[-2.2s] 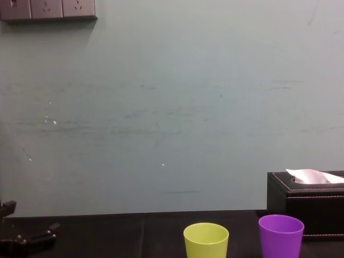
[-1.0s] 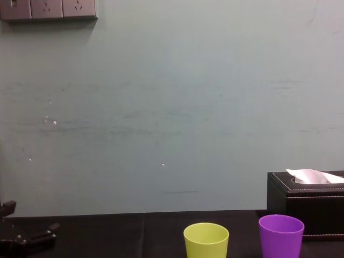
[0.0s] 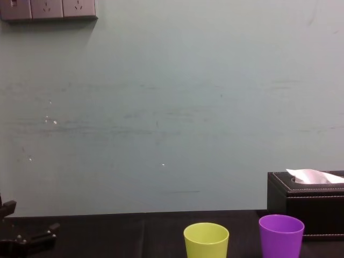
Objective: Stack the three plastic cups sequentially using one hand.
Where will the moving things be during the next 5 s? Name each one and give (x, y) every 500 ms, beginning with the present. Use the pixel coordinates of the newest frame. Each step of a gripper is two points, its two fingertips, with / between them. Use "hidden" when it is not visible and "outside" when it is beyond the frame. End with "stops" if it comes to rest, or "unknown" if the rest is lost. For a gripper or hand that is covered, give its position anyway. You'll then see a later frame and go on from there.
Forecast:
blue plastic cup: hidden hidden hidden hidden hidden hidden (307, 257) (279, 226) (250, 198) (231, 194) (217, 195)
right gripper: outside outside outside outside outside outside (290, 257)/(320, 247) (262, 222)/(288, 207) (234, 191)/(258, 174) (215, 188)/(238, 172) (200, 190)/(224, 174)

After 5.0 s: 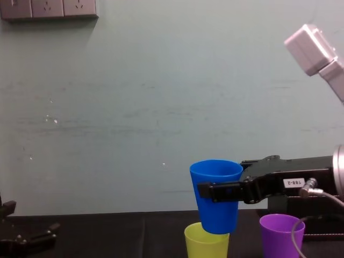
blue plastic cup: (217, 195) (212, 197) (209, 202) (208, 206) (207, 211) (205, 218) (205, 226) (206, 235) (206, 244) stops
right gripper: (200, 190)/(224, 174) (196, 191)/(219, 177) (193, 197)/(216, 182) (191, 201)/(214, 186) (190, 206)/(213, 191) (188, 213)/(210, 198) (188, 215)/(212, 198) (189, 215)/(216, 195) (190, 214)/(219, 192) (230, 217)/(260, 195) (270, 219)/(301, 198)

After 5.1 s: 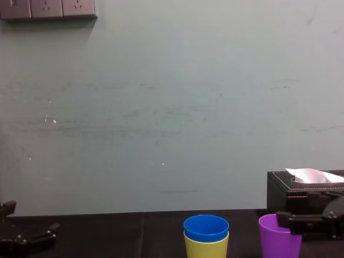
right gripper: (278, 219)/(309, 198) (292, 240)/(323, 220) (289, 254)/(319, 233) (283, 255)/(313, 235) (277, 254)/(307, 234) (272, 253)/(301, 234) (269, 252)/(299, 232) (269, 249)/(297, 229) (265, 247)/(293, 228) (263, 246)/(291, 227) (265, 244)/(286, 231)

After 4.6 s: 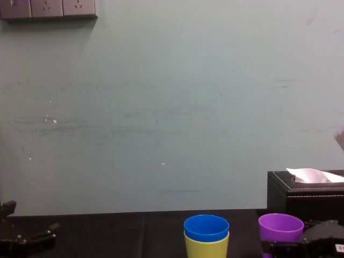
purple plastic cup: (281, 242) (279, 242) (279, 242) (280, 221) (265, 196) (240, 173) (218, 179) (213, 188) (210, 194) (209, 201) (208, 210)
right gripper: (263, 246)/(290, 227) (266, 244)/(285, 232) (266, 244)/(285, 232) (266, 219)/(286, 207) (250, 192)/(271, 181) (224, 169)/(246, 159) (203, 175)/(225, 163) (197, 184)/(219, 173) (195, 191)/(217, 179) (193, 198)/(214, 185) (193, 206)/(215, 192)

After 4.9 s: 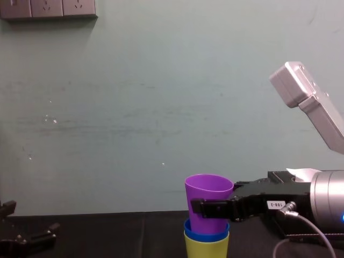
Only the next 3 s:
purple plastic cup: (209, 208) (208, 219) (207, 229) (206, 238) stops
right gripper: (193, 205)/(214, 192) (192, 207)/(217, 192) (191, 208)/(220, 192) (195, 209)/(228, 191) (222, 206)/(257, 190) (248, 203)/(285, 188) (270, 200)/(308, 187)

